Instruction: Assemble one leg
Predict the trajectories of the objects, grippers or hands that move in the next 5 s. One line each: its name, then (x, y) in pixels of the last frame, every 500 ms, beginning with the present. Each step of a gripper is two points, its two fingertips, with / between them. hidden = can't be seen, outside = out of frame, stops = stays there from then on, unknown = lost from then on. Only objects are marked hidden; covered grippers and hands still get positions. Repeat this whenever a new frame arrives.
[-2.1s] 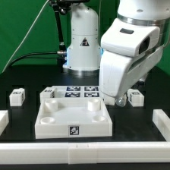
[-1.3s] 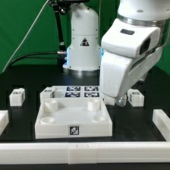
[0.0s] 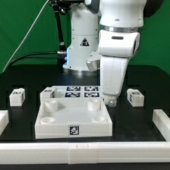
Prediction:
white square tabletop: (74, 117) (74, 117) (74, 117) (74, 119) (74, 120) (74, 120) (74, 120) (71, 120) (62, 118) (76, 123) (101, 127)
gripper: (113, 104)/(116, 92) (104, 98)/(102, 89) (98, 99)/(95, 91) (85, 102)/(83, 94) (82, 101)/(82, 93) (76, 105)/(75, 96) (76, 110)/(75, 101) (76, 107)/(76, 104) (76, 106)/(76, 105) (82, 108)/(82, 107) (108, 114)/(107, 113)

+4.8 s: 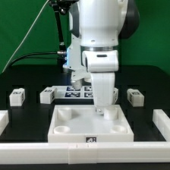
white square tabletop: (90, 126) (117, 129) (127, 128) stops
gripper: (98, 112)/(98, 111) (122, 115)/(122, 114) (132, 113)/(131, 112) (133, 117)/(129, 110) (133, 119)/(128, 109) (141, 104)/(138, 95) (139, 103)/(142, 95) (134, 98)/(151, 93) (128, 95)/(152, 93) (127, 96)/(150, 93) (128, 95)/(150, 92)

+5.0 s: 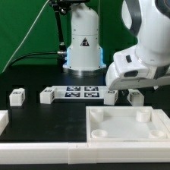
white table leg with tags: (136, 97) (136, 97) (136, 97) (136, 97) (138, 89) (139, 84) (140, 80) (138, 78) (136, 78) (137, 76) (144, 82)
gripper: (128, 95)/(150, 92) (126, 98)/(147, 96) (126, 98)/(144, 96) (130, 97)/(140, 96) (131, 93)/(140, 92) (132, 82)/(142, 81) (132, 81)/(142, 80) (132, 81)/(142, 80) (130, 81)/(140, 80) (130, 79)/(142, 78) (133, 85)/(146, 84)

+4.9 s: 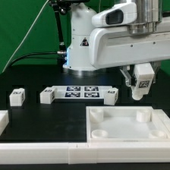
white table leg with tags: (143, 81) (147, 85) (151, 89) (155, 96) (158, 104) (160, 107) (162, 109) (162, 113) (160, 116) stops
gripper: (133, 85)/(147, 83) (133, 87)/(146, 85) (145, 95)/(160, 93) (145, 96)/(159, 94) (150, 108)/(165, 107) (153, 111)/(168, 110) (157, 112)/outside (152, 114)/(166, 113) (152, 119)/(166, 117) (147, 120)/outside (144, 120)/outside

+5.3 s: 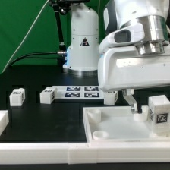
gripper: (140, 111)/outside (139, 115)/(168, 111) (139, 115)/(168, 111) (137, 117)/(167, 111) (136, 116)/(167, 111) (136, 114)/(167, 108) (139, 116)/(168, 109) (147, 114)/(163, 111) (148, 114)/(163, 112) (150, 112)/(165, 113) (153, 111)/(166, 115)

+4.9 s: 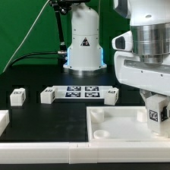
gripper: (153, 111)/(166, 115) (151, 110)/(168, 116) (140, 114)/outside (143, 116)/outside (149, 116)/(168, 111) (151, 115)/(166, 112) (152, 113)/(167, 115) (154, 112)/(166, 116) (146, 112)/outside (144, 117)/outside (148, 118)/(168, 113)

